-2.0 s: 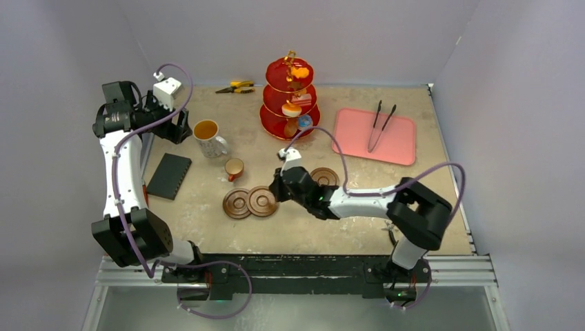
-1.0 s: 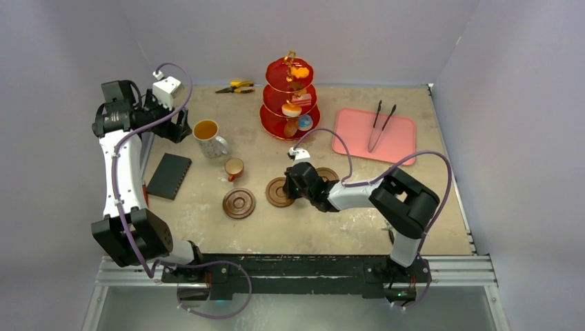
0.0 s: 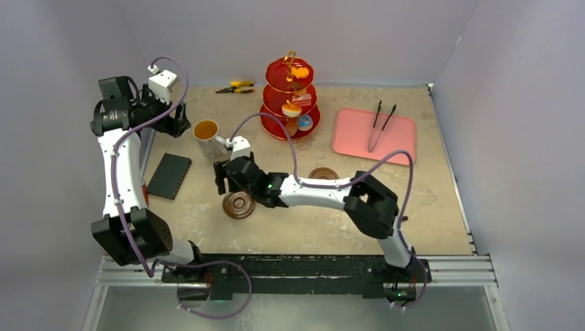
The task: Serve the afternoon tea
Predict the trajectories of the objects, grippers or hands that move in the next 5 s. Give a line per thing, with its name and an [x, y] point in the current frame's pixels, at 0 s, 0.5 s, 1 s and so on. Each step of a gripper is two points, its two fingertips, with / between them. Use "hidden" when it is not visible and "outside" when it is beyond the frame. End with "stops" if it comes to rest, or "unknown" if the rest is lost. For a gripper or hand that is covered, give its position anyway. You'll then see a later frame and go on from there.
robot's right gripper: [217, 180]/[238, 172] [220, 191]/[237, 185] [228, 179]/[243, 175] [238, 173]/[249, 169] [235, 169]/[241, 165] [237, 171]/[244, 167] [247, 169]/[249, 168] [282, 165]/[284, 164] [317, 186]/[319, 186] [325, 188]/[327, 188] [323, 190]/[334, 189]

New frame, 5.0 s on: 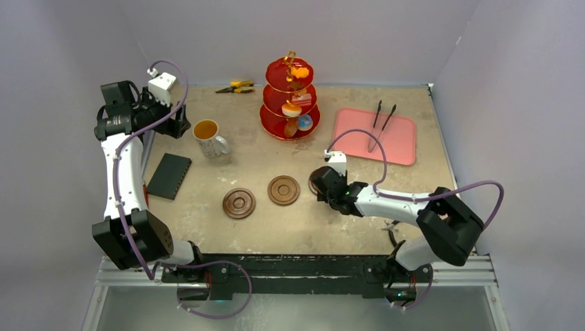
white mug with orange interior: [209, 139] [209, 139] [209, 139] [215, 137] [236, 150] [237, 151] [239, 153] [240, 155] [250, 161] [267, 168] [281, 175]
robot's left gripper: [170, 114]/[190, 124] [172, 117]/[190, 125] [193, 129]/[203, 132] [205, 124]/[206, 124] [229, 137]/[230, 137] [230, 135]/[231, 136] [233, 138]/[233, 138] [234, 138]/[235, 139] [232, 134]/[237, 137] [218, 119]/[239, 128] [199, 123]/[222, 128]
robot's right gripper: [322, 190]/[334, 189] [311, 167]/[334, 167] [287, 159]/[309, 156] [283, 162]/[305, 157] [254, 167]/[270, 150] [246, 171]/[257, 157] [252, 166]/[264, 153] [246, 167]/[258, 152] [253, 164]/[256, 161] [277, 175]/[280, 172] [292, 190]/[295, 188]

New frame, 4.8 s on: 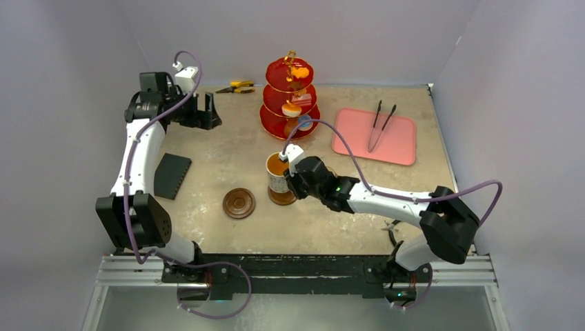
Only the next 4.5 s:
robot's left gripper: [199, 117]/[222, 122] [198, 126]/[221, 130] [197, 127]/[221, 131] [197, 127]/[221, 131] [197, 126]/[221, 131] [197, 126]/[221, 131] [197, 138]/[222, 142] [200, 159]/[224, 163] [198, 157]/[222, 159] [200, 150]/[225, 154]
robot's right gripper: [288, 185]/[291, 182] [290, 190]/[293, 188] [288, 193]/[291, 191] [290, 192]/[293, 190] [290, 195]/[293, 192] [279, 197]/[299, 182] [307, 143]/[333, 136] [379, 151]/[404, 161] [393, 142]/[416, 155] [384, 140]/[409, 147]

